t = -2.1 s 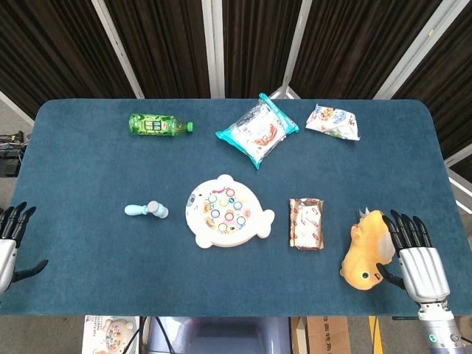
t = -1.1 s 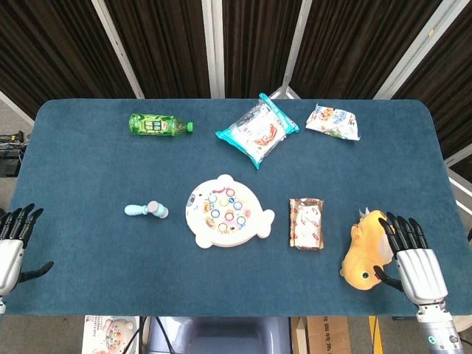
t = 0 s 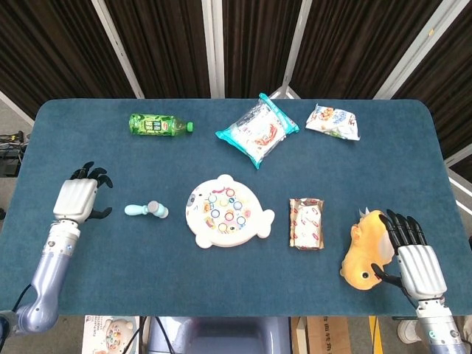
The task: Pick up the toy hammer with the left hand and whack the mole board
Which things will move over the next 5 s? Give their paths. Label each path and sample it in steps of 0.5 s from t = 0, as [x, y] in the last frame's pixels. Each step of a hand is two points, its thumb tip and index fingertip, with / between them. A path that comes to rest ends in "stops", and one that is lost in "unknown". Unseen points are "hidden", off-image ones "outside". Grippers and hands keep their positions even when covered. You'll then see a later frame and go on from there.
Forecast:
light blue toy hammer: [148, 209] [148, 209] [148, 209] [148, 209] [148, 209] [149, 209] [150, 207] [148, 199] [159, 187] [181, 182] [196, 185]
left robot hand: [111, 209]/[112, 187] [126, 215]/[128, 198] [142, 215]/[145, 203] [147, 215]/[150, 202] [149, 214]/[151, 201] [150, 213]/[152, 200] [152, 211]/[151, 198] [150, 206]/[149, 191] [160, 194]/[161, 179] [181, 189]/[185, 173] [195, 192]/[201, 176]

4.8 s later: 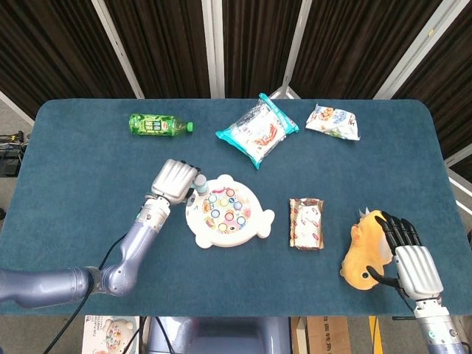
light blue toy hammer: [193, 183] [200, 188] [204, 190] [214, 189] [218, 192] [219, 192] [191, 183] [156, 197] [144, 208] [140, 216] [138, 216]
left robot hand: [192, 190]/[198, 174] [199, 196]/[205, 179] [204, 197]/[210, 181] [214, 197]/[220, 181] [218, 200]/[224, 183] [219, 199]/[226, 183] [191, 191]/[197, 175] [157, 204]/[161, 188] [145, 215]/[149, 201] [139, 223]/[146, 209] [136, 222]/[142, 210]

